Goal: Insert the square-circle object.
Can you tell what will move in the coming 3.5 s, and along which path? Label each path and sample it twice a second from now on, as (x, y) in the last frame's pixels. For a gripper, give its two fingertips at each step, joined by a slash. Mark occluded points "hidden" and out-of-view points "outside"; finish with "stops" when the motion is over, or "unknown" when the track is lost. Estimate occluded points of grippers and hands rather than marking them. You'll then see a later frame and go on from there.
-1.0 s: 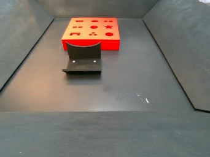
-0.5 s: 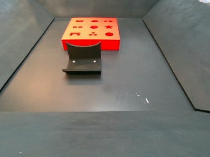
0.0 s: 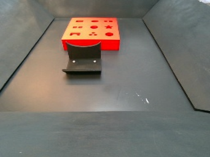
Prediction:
blue square-circle peg: hidden (107, 1) (102, 4) (103, 8) (107, 7) (108, 9) stops
robot gripper: outside outside outside (98, 2)/(109, 2) (102, 2)/(113, 3) (103, 4)/(114, 4) (103, 5)/(114, 4) (103, 6)/(114, 6)

